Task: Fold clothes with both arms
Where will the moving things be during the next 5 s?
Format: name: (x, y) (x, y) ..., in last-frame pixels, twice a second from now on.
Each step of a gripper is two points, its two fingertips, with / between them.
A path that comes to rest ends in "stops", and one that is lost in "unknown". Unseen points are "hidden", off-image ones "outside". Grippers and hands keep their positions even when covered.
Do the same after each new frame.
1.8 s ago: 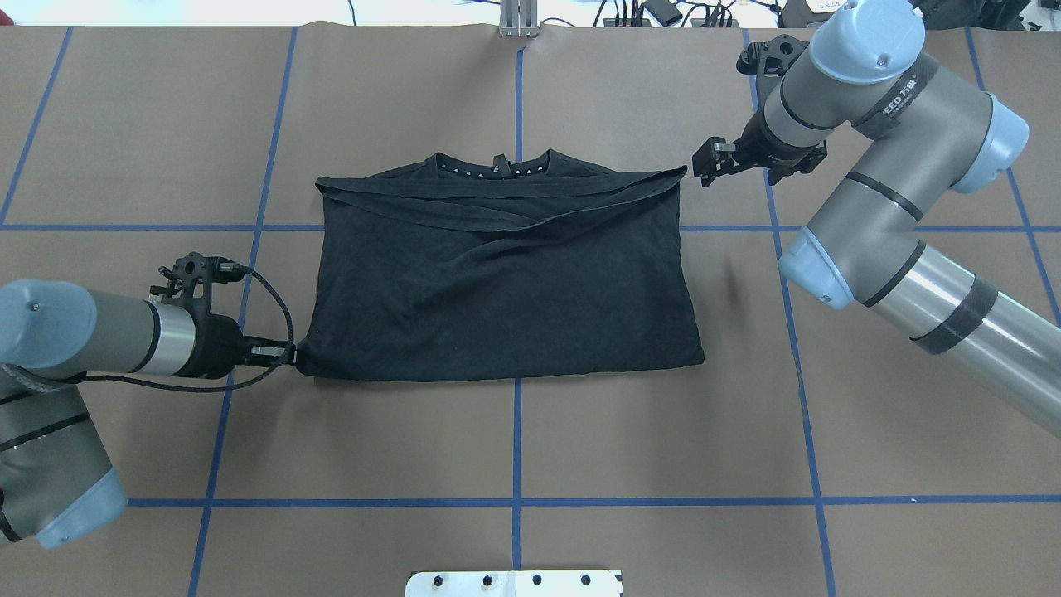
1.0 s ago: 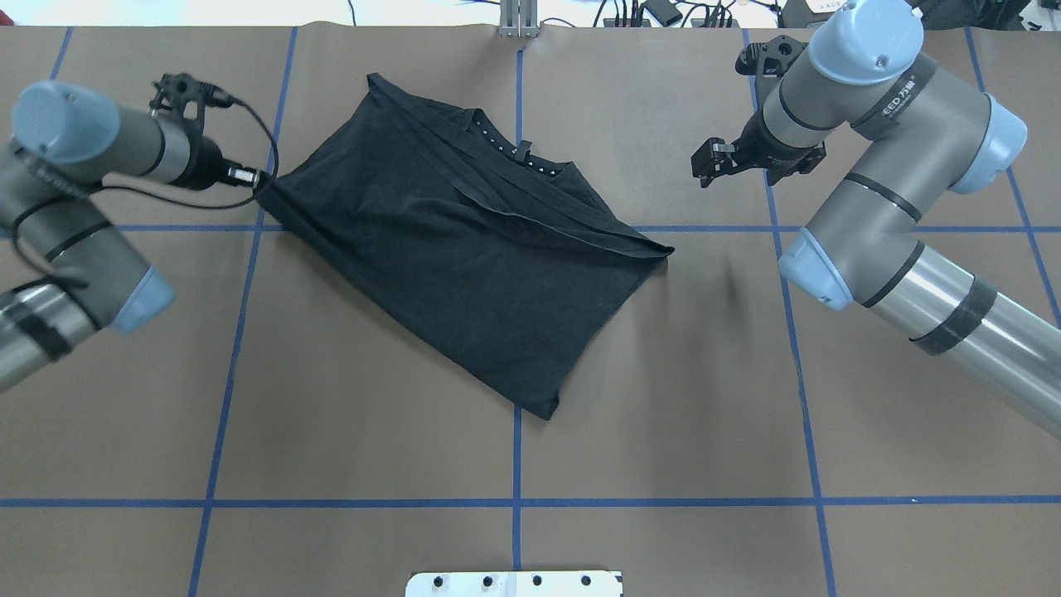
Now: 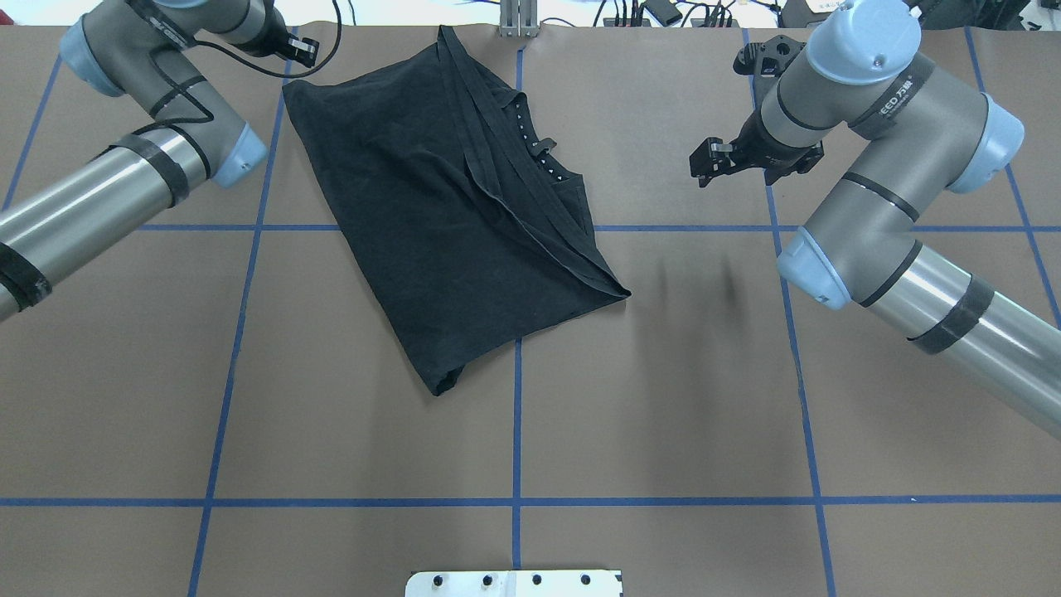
black T-shirt: (451, 209) (451, 209) (451, 209) (451, 209) (451, 209) (451, 209) (451, 209) (451, 209) (459, 231) (482, 277) (494, 300)
robot's left gripper: (291, 56)/(309, 62) (232, 40)/(281, 60) (211, 71)/(260, 87) (205, 88)/(254, 101) (208, 100)/(257, 113) (212, 113)/(260, 126) stops
robot's right gripper: (703, 183)/(763, 181) (689, 188)/(749, 186) (619, 185)/(674, 190) (569, 201)/(624, 213) (554, 227)/(605, 239) (560, 237)/(603, 246) (570, 239)/(595, 244) (583, 237)/(584, 237) (580, 271)/(581, 271) (584, 363)/(585, 363) (595, 391)/(603, 391)

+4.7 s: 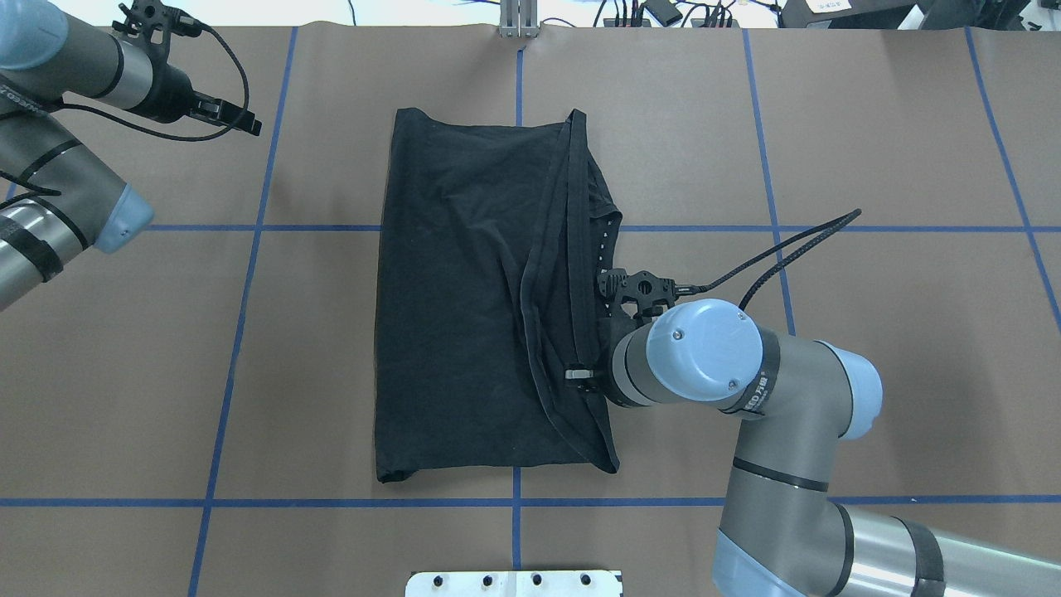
robot's right gripper: (594, 383)/(596, 383) (588, 387)/(609, 387) (532, 374)/(593, 374) (542, 398)/(574, 393) (551, 415)/(577, 409) (553, 426)/(576, 420) (557, 429)/(574, 425) (553, 434)/(577, 428) (565, 430)/(565, 430) (574, 421)/(574, 421) (638, 435)/(638, 435)

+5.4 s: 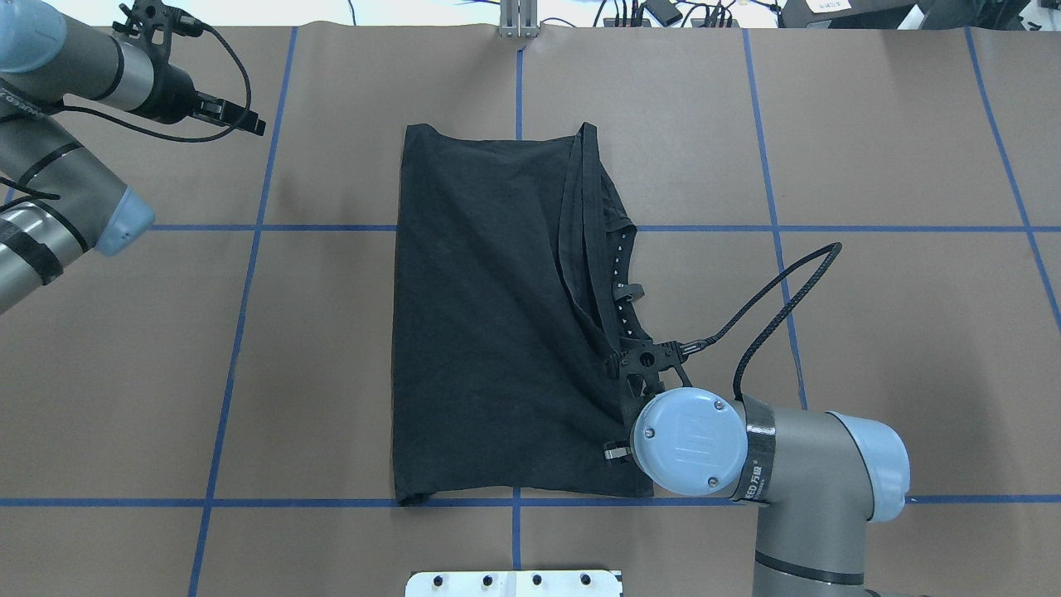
robot's left gripper: (217, 116)/(263, 130) (226, 117)/(273, 128) (293, 193)/(340, 194) (349, 339)/(397, 331) (376, 448)/(424, 428) (386, 472)/(429, 448) (396, 477)/(431, 457) (412, 473)/(425, 466) stops
robot's right gripper: (649, 445)/(651, 445) (625, 415)/(669, 411) (617, 361)/(686, 364) (631, 356)/(696, 365) (631, 354)/(697, 363) (630, 353)/(695, 363) (630, 353)/(695, 363) (631, 354)/(697, 363) (630, 357)/(694, 368) (603, 353)/(665, 369) (599, 366)/(657, 383)

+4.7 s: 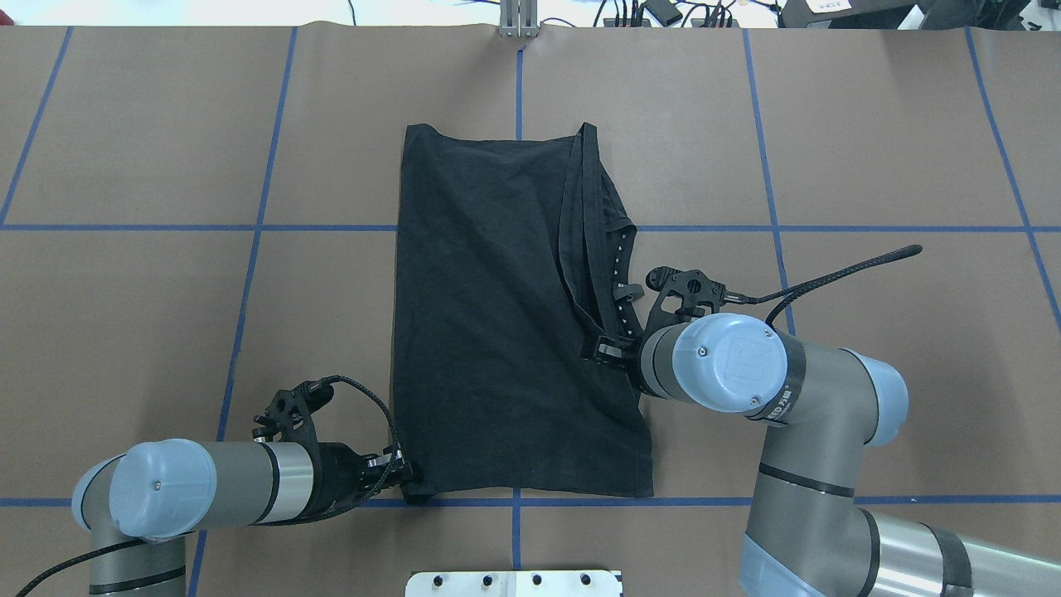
black T-shirt: (516, 318) (516, 318) (516, 318) (516, 318) (516, 318) (516, 318) (516, 318) (515, 319) (514, 327) (514, 393) (517, 418)
robot's left gripper: (418, 472)/(419, 472) (419, 473)/(420, 472) (419, 473)/(420, 472) (420, 472)/(420, 472) (421, 472)/(421, 472) (421, 472)/(421, 472) (420, 472)/(421, 472) (419, 472)/(420, 472) (415, 477)/(416, 477) (384, 514)/(385, 514) (379, 529)/(380, 528)
robot's right gripper: (600, 356)/(661, 374) (599, 372)/(654, 389) (606, 385)/(644, 396) (606, 390)/(645, 401) (610, 391)/(641, 400) (612, 392)/(643, 400) (615, 393)/(639, 399) (624, 396)/(626, 397) (614, 403)/(617, 403) (617, 457)/(619, 458) (630, 462)/(633, 463)

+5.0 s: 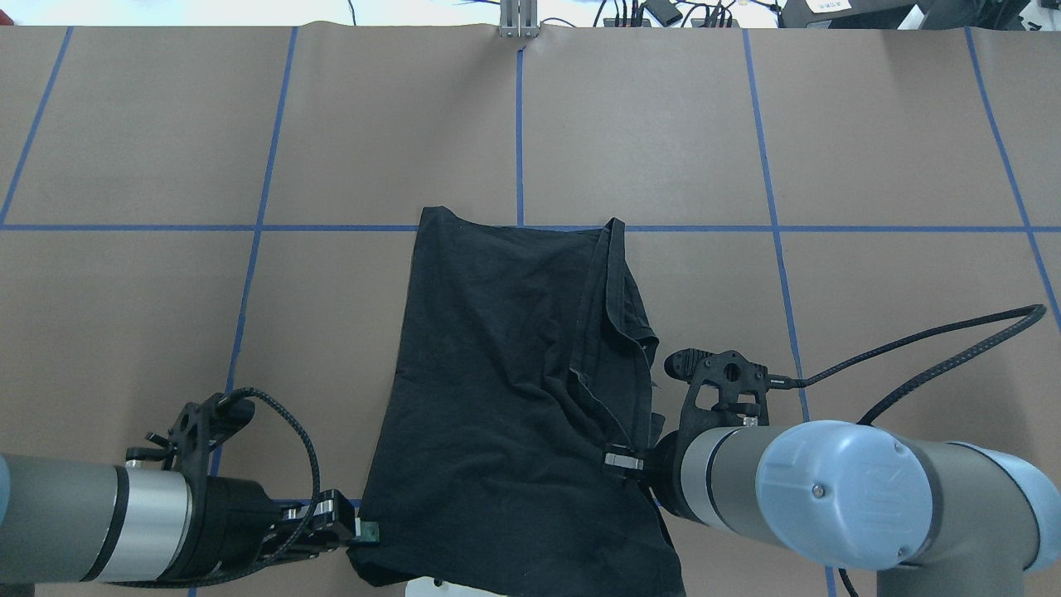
black T-shirt: (516, 421) (535, 364) (532, 339) (527, 317) (525, 303) (524, 289) (524, 285) stops
robot's left gripper: (378, 532)/(379, 532) (425, 429)/(426, 429) (422, 330)/(423, 330) (425, 270)/(426, 270) (430, 231)/(430, 231) (420, 214)/(422, 213) (385, 188)/(435, 177) (361, 177)/(418, 170) (355, 181)/(412, 174) stops
robot's right gripper: (629, 465)/(632, 465) (638, 398)/(640, 398) (634, 348)/(636, 349) (631, 316)/(633, 316) (621, 284)/(624, 284) (616, 254)/(619, 255) (602, 207)/(644, 220) (560, 220)/(626, 239) (517, 314)/(578, 326) (540, 315)/(550, 316) (561, 246)/(561, 246)

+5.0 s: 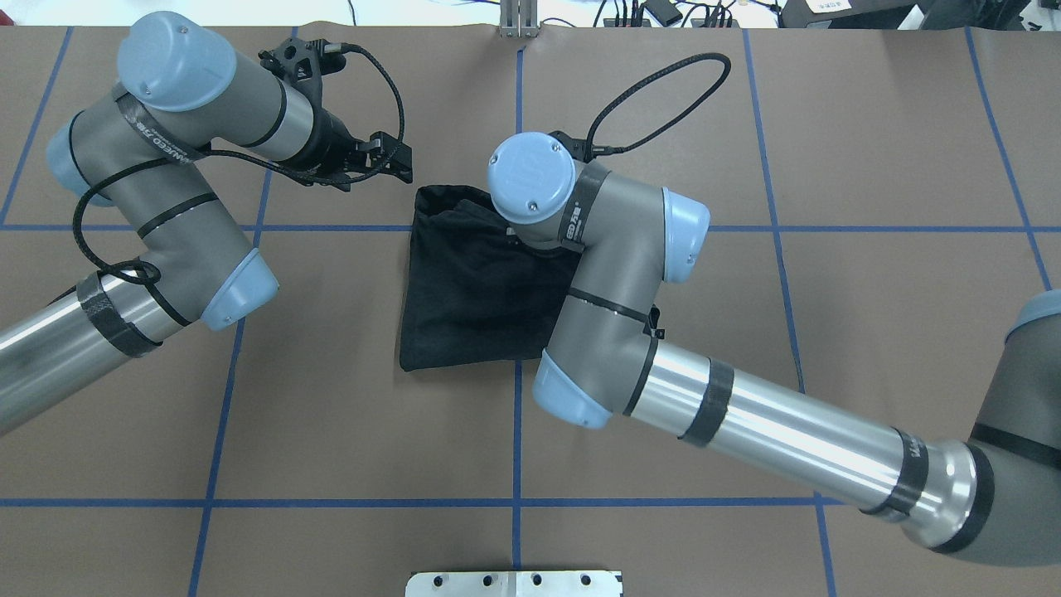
robot's left gripper: (353, 185)/(410, 178) (353, 186)/(410, 179) (346, 186)/(403, 180) (261, 165)/(319, 175) (75, 120)/(136, 150) outside outside outside outside outside outside
robot's right gripper: (560, 251)/(560, 251) (597, 171)/(597, 171) (614, 148)/(625, 149) (680, 158)/(737, 155) (856, 194)/(920, 179) outside outside outside stops

